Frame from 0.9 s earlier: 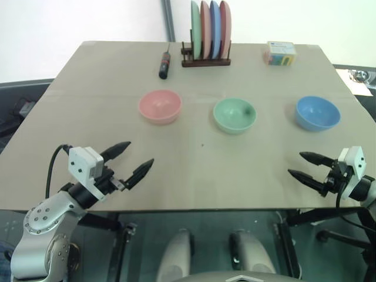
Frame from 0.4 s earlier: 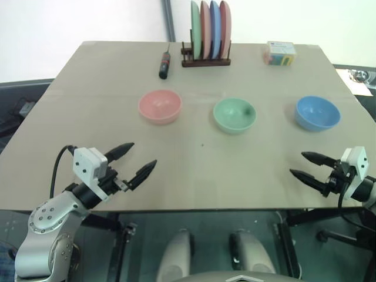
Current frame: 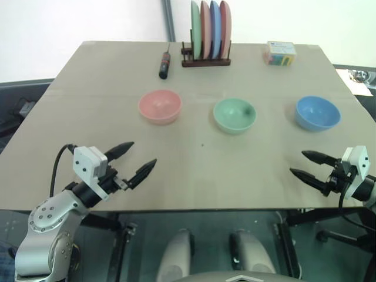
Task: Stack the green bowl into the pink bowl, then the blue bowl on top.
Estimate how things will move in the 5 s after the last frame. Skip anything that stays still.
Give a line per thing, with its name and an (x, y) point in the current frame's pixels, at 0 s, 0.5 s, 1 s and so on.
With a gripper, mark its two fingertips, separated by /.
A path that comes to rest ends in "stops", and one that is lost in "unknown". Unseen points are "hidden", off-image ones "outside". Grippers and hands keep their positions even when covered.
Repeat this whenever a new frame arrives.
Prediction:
pink bowl: (160, 107) (160, 107) (166, 108) (172, 109) (196, 127) (204, 146) (199, 147) stops
green bowl: (235, 116) (235, 116) (235, 116) (235, 116) (235, 116) (235, 116) (230, 115) (232, 115) (234, 113) (217, 101) (196, 146)
left gripper: (135, 142)/(157, 159) (134, 116)/(157, 133) (151, 115)/(170, 131) (168, 115)/(182, 129) (197, 130)/(206, 147) (209, 157)/(207, 173) (194, 134)/(202, 159) (148, 137)/(168, 155) (124, 137)/(150, 152) (125, 137)/(150, 152) (131, 135)/(155, 150)
right gripper: (301, 152)/(289, 169) (288, 134)/(276, 155) (287, 134)/(275, 155) (285, 133)/(273, 154) (284, 132)/(272, 153) (284, 133)/(272, 154) (266, 130)/(257, 152) (244, 121)/(240, 141) (236, 120)/(231, 134) (219, 117)/(213, 128) (191, 136)/(196, 159)

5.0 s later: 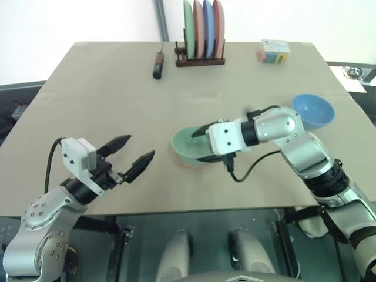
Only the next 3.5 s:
pink bowl: (197, 147) (207, 138) (199, 137) (199, 137) hidden hidden hidden (199, 133)
green bowl: (196, 146) (207, 133) (200, 133) (199, 133) (197, 133) (195, 133) (196, 133) (200, 127)
blue bowl: (314, 111) (314, 111) (312, 111) (304, 112) (260, 121) (216, 131) (193, 136) (200, 125)
left gripper: (131, 135)/(155, 150) (143, 130)/(165, 147) (153, 126)/(173, 145) (152, 129)/(172, 148) (149, 134)/(169, 154) (147, 140)/(166, 160) (143, 144)/(163, 164) (133, 152)/(155, 169)
right gripper: (191, 136)/(196, 159) (270, 99)/(263, 116) (298, 111)/(291, 116) (288, 112)/(285, 123) (251, 110)/(248, 127) (214, 107)/(212, 130) (215, 107)/(210, 130) (275, 127)/(266, 146)

